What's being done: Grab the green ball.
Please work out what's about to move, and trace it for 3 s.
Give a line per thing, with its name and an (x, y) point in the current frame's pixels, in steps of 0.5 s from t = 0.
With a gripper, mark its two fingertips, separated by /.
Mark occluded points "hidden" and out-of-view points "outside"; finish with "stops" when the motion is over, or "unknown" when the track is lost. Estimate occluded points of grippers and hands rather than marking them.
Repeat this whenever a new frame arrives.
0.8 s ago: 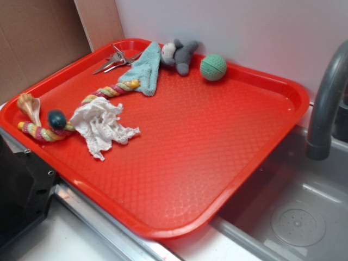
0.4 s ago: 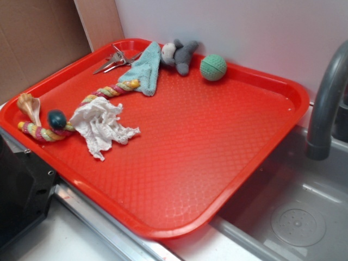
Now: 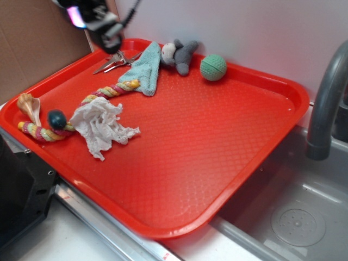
green ball: (213, 67) (213, 67) (213, 67) hidden hidden (185, 46) (127, 7)
robot's right gripper: (84, 28)/(108, 46) (138, 22)/(165, 37) (162, 48)/(188, 59) (188, 62)/(213, 73) (212, 72)/(230, 82) (184, 51)/(197, 56) outside

